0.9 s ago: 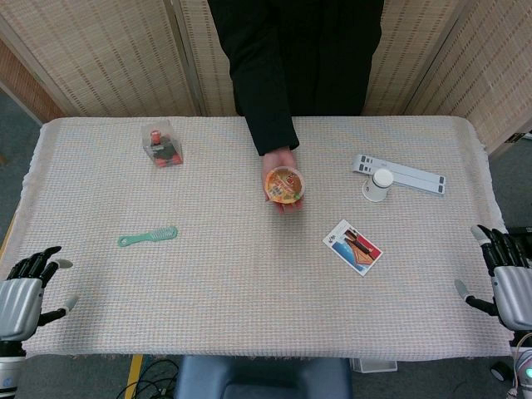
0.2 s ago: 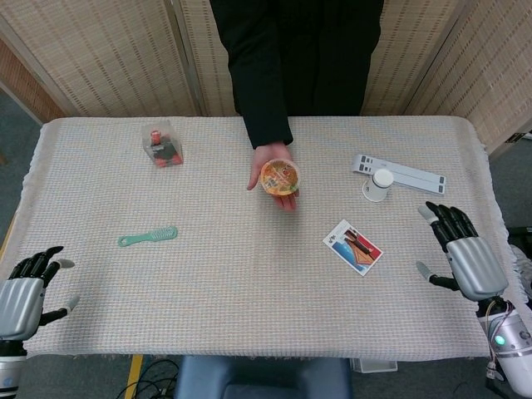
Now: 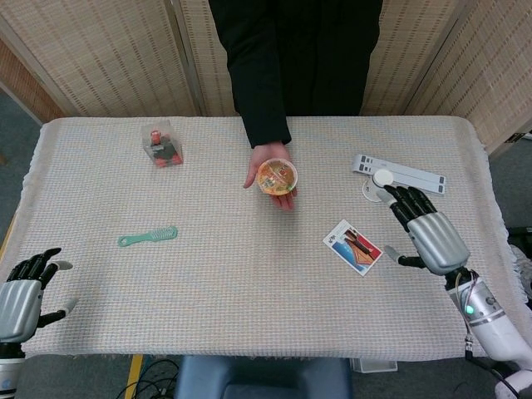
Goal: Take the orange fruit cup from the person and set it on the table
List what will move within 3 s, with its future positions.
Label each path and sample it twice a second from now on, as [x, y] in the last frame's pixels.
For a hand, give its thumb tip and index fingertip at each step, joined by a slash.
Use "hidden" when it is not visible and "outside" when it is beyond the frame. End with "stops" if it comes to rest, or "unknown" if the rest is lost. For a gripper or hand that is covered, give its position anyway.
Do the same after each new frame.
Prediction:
orange fruit cup: [277, 177] [279, 177] [279, 176] [287, 181] [325, 200] [338, 211] [339, 212]
left robot hand: [77, 299]/[72, 266] [67, 303]/[61, 269] [57, 306]/[49, 274] [57, 308]/[49, 276] [64, 306]/[57, 273] stops
right robot hand: [386, 247]/[378, 192] [311, 214]/[292, 157] [275, 203]/[256, 150] [280, 202]/[265, 165] [319, 223]/[305, 194] [331, 229]/[320, 205] [332, 223]/[321, 191]

